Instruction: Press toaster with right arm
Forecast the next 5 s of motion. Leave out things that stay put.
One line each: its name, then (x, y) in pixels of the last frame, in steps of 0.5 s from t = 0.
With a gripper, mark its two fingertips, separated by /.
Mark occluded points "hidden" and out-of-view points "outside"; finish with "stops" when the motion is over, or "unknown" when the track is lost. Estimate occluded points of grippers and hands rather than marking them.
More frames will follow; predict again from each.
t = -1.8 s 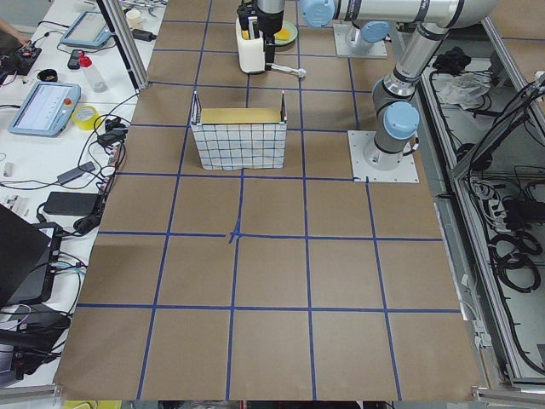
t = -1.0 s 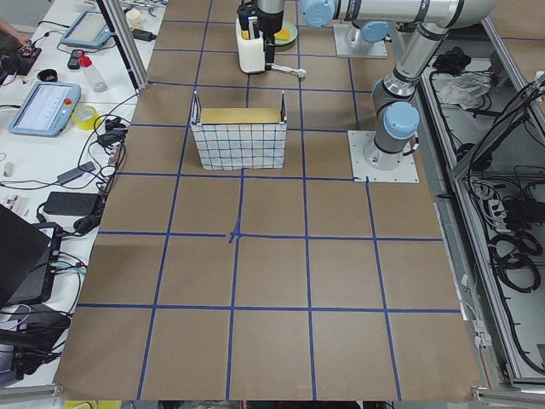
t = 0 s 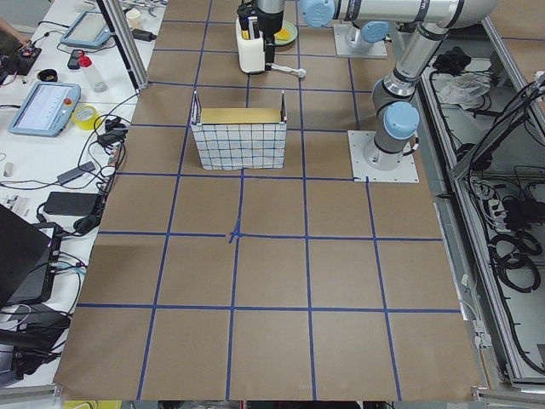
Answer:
robot's right gripper: outside outside outside outside outside outside (240, 2)/(240, 2) (244, 8)/(244, 8) (245, 11)/(245, 11) stops

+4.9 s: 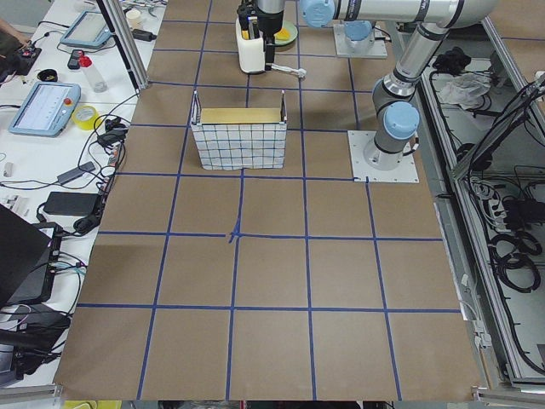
robot's right gripper: (245, 14)/(245, 14) (245, 15)/(245, 15) (245, 15)/(245, 15) (245, 15)/(245, 15) (245, 17)/(245, 17) (246, 18)/(246, 18) (246, 19)/(246, 19) (246, 21)/(246, 21) (247, 25)/(247, 25) (247, 25)/(247, 25) (246, 21)/(246, 21)

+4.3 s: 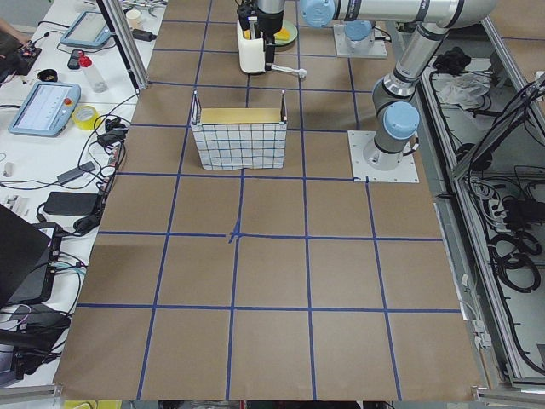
robot's right gripper: (247, 26)/(247, 26) (246, 24)/(246, 24) (247, 17)/(247, 17) (249, 7)/(249, 7) outside outside outside outside outside outside outside

